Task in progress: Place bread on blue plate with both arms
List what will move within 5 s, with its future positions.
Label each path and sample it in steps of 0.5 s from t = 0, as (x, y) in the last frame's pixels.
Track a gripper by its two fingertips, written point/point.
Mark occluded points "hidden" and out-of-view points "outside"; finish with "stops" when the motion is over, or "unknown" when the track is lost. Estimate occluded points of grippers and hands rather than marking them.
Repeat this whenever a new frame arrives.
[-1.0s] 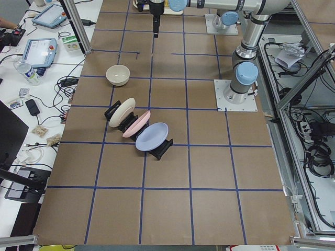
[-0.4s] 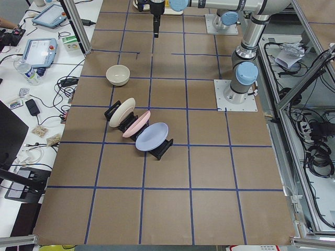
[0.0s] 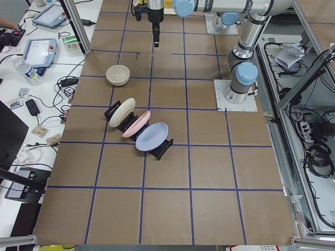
blue plate: (152, 136) (152, 136) (152, 136) (152, 136) (153, 135) (155, 134) (159, 129) (177, 105) (176, 82) (163, 70) (157, 61)
left gripper: (157, 47)/(157, 45) (161, 75)/(162, 70) (163, 105)/(164, 100) (164, 135)/(167, 131) (165, 144)/(168, 141) (166, 143)/(169, 140) (170, 138)/(172, 136) (186, 115)/(188, 113) (186, 94)/(188, 93) (171, 81)/(173, 80) (164, 71)/(165, 70)

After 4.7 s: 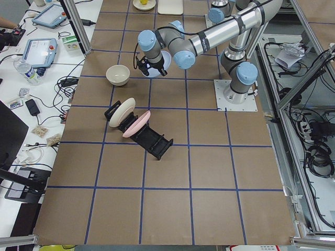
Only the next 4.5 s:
blue plate: (158, 64) (156, 58) (154, 53) (154, 50) stops
yellow ridged bread: hidden hidden (161, 8) (161, 8) hidden (159, 41) (160, 47) (159, 50) stops
left gripper: (164, 75)/(166, 74) (164, 68)/(165, 66) (163, 60)/(164, 59) (162, 57)/(163, 55) (159, 58)/(161, 55) (161, 47)/(162, 42) (159, 39)/(159, 36) (157, 41)/(157, 38) (155, 43)/(156, 40) (155, 43)/(155, 40)
right gripper: outside outside (161, 10)/(161, 7) (160, 16)/(160, 13) (158, 28)/(158, 25) (159, 43)/(159, 40) (160, 50)/(160, 46) (159, 45)/(159, 41) (158, 38)/(159, 34) (157, 25)/(158, 22)

